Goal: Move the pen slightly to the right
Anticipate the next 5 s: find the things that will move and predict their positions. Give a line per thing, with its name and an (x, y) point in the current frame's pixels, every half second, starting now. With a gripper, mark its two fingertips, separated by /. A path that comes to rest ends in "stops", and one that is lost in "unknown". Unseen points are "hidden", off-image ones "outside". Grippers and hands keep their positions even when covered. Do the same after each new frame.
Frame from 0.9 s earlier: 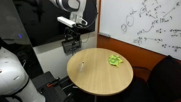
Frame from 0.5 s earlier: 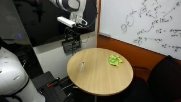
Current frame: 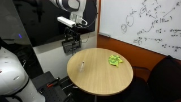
gripper: (74, 45)/(67, 40) (78, 49)/(71, 45) (85, 57)/(78, 54) (85, 60)/(79, 58) (85, 60)/(79, 58) (82, 61)/(77, 59) (82, 63)/(78, 61) (82, 65)/(79, 63) (83, 65)/(81, 64) stops

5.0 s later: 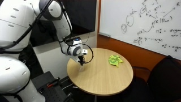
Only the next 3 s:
white pen with black cap: (81, 67) (82, 63) (84, 60) (85, 60) (84, 71) (85, 75) (87, 76)
gripper: (82, 65)/(82, 65) (83, 64)/(82, 63) (84, 57)/(84, 57) (86, 57)/(86, 57) (86, 68)/(86, 68) (87, 74)/(86, 73) (91, 71)/(88, 70)

